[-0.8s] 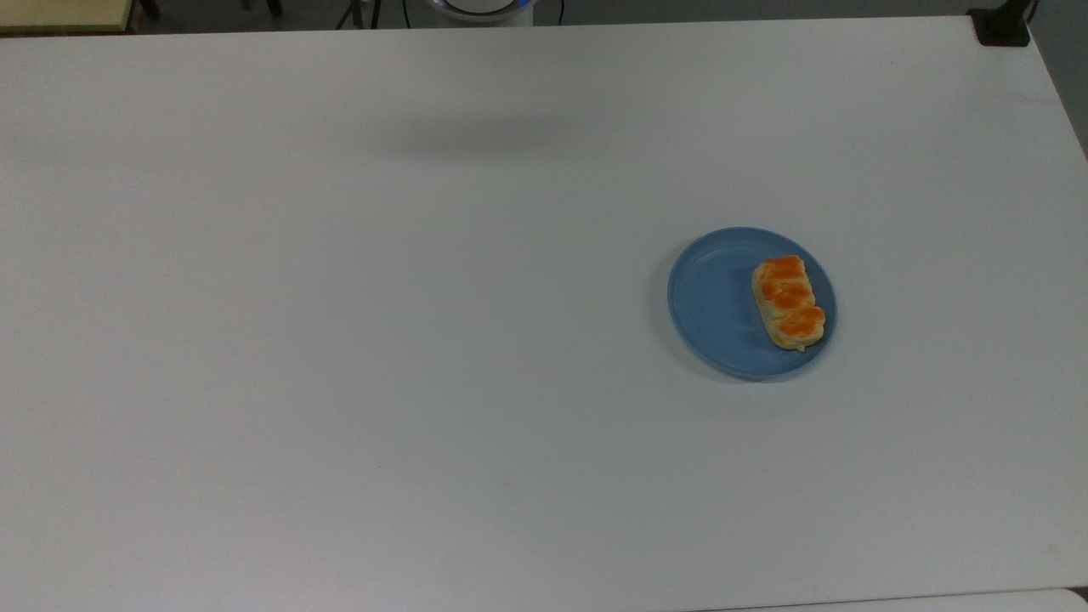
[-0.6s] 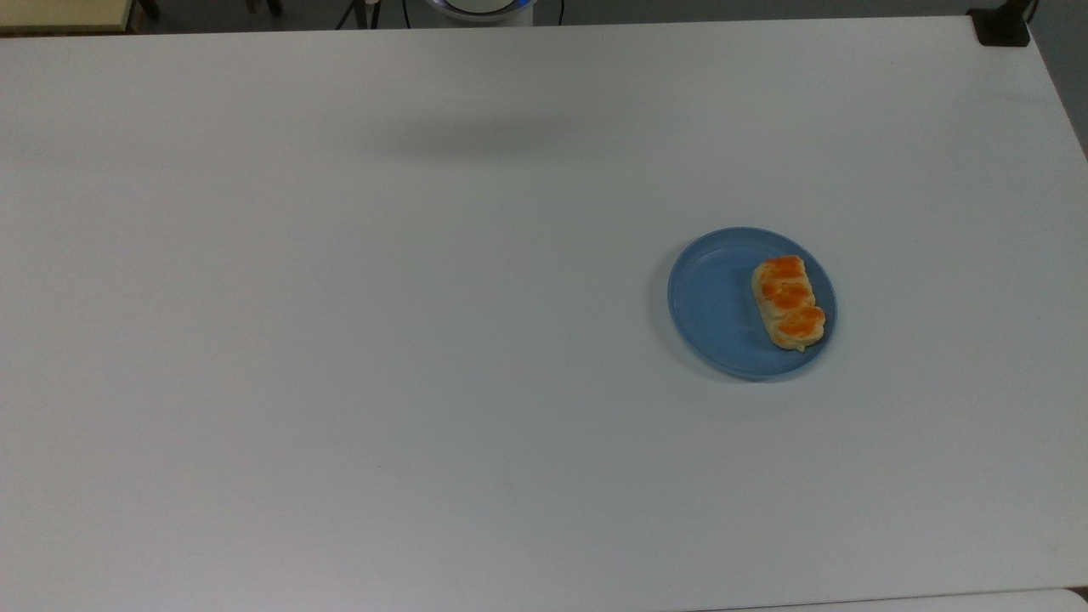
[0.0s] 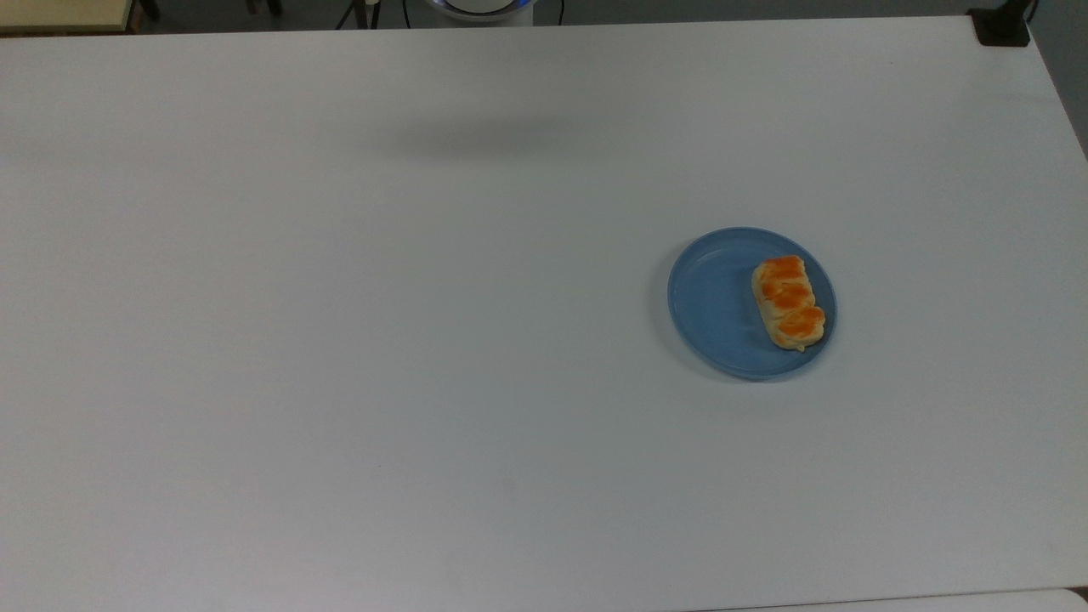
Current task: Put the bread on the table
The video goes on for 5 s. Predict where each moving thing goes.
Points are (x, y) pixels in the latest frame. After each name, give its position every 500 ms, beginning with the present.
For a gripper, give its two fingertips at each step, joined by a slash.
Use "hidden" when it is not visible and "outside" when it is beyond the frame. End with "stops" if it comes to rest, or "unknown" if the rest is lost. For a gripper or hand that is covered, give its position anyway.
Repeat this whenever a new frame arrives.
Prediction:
golden bread roll: (789, 303) (789, 303) (789, 303) (789, 303) (789, 303) (789, 303) (789, 303) (789, 303) (792, 303) (791, 304) (755, 306)
gripper: (260, 8)/(360, 23) (261, 9)/(361, 23) (261, 17)/(362, 29) (261, 34)/(362, 37) (359, 80)/(450, 68) (578, 182)/(662, 179) (680, 264)/(760, 261) (743, 291)/(819, 288) (752, 303)/(814, 300) (785, 306)/(798, 306) (772, 306)/(781, 306)

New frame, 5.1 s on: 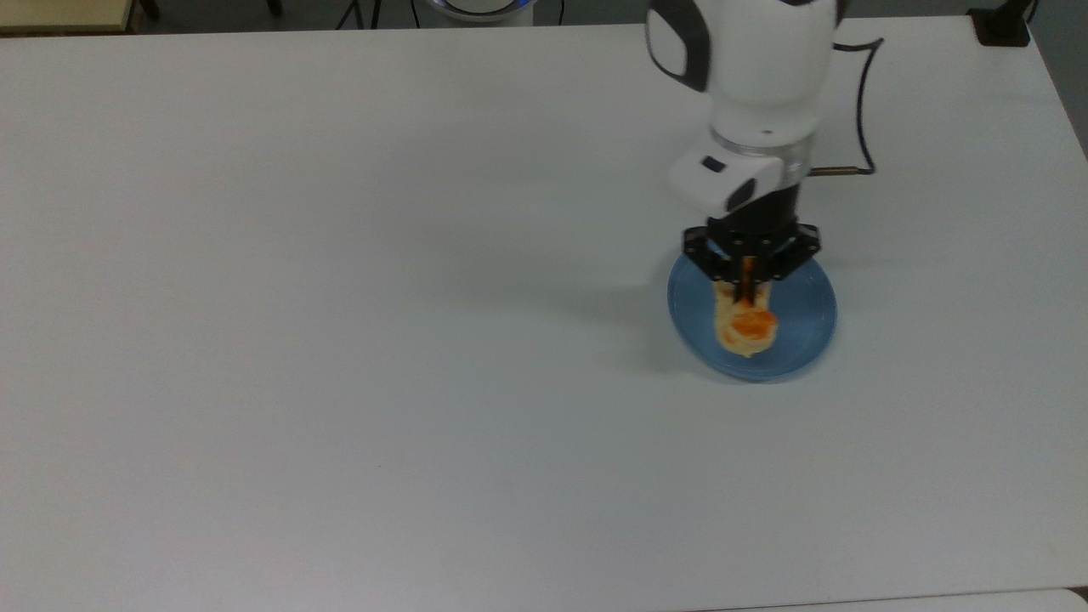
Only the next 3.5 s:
golden bread roll: (745, 306) (538, 298) (418, 288) (373, 281) (349, 267) stops
gripper: (741, 303)/(749, 303) (529, 298)/(537, 299) (397, 289)/(405, 289) (355, 279)/(362, 279) (310, 265)/(343, 269) (237, 202)/(312, 216) (198, 107)/(284, 129) (282, 34)/(380, 47)

